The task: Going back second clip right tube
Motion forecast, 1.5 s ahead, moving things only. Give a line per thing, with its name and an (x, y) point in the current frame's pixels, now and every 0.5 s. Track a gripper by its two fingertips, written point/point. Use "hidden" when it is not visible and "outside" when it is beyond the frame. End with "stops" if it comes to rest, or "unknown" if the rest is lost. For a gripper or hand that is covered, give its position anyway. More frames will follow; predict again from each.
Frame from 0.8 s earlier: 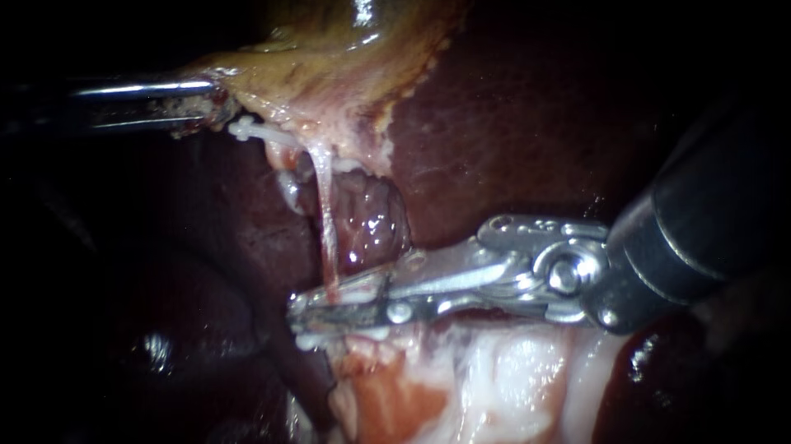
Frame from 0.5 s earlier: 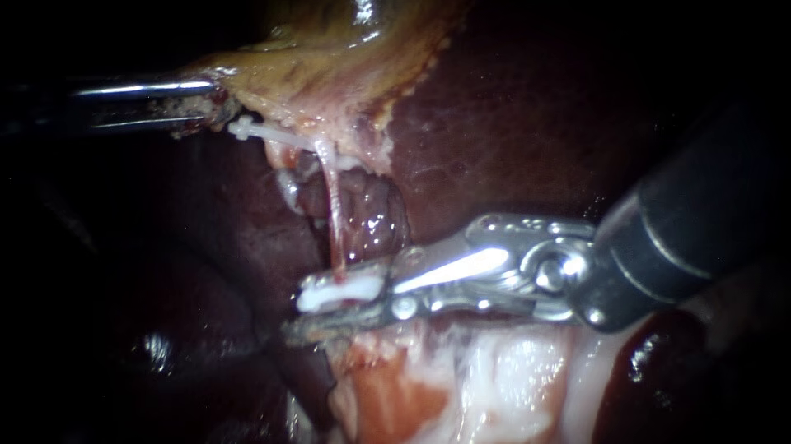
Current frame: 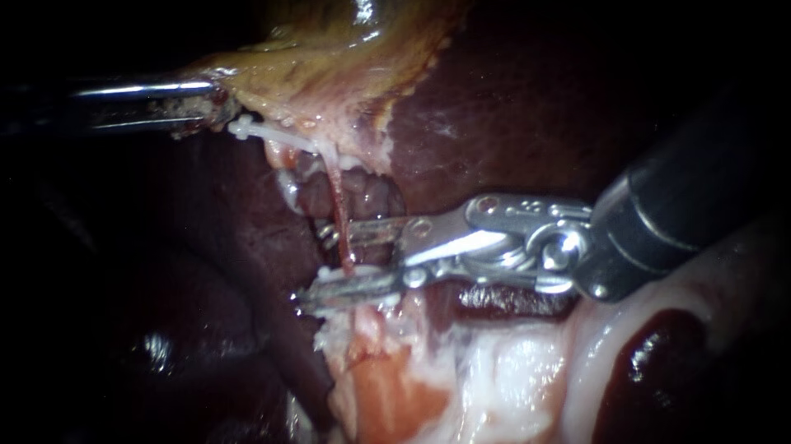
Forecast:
white surgical clip: (355, 280) (353, 281) (357, 285) (376, 295)
yellow-green gallbladder: (344, 67) (345, 66) (352, 68) (376, 79)
left gripper: (231, 94)/(227, 120) (234, 95)/(230, 121) (248, 106)/(244, 131) (297, 147)/(292, 169)
right gripper: (320, 232)/(295, 301) (408, 224)/(395, 300) (478, 218)/(475, 298) (478, 218)/(475, 298)

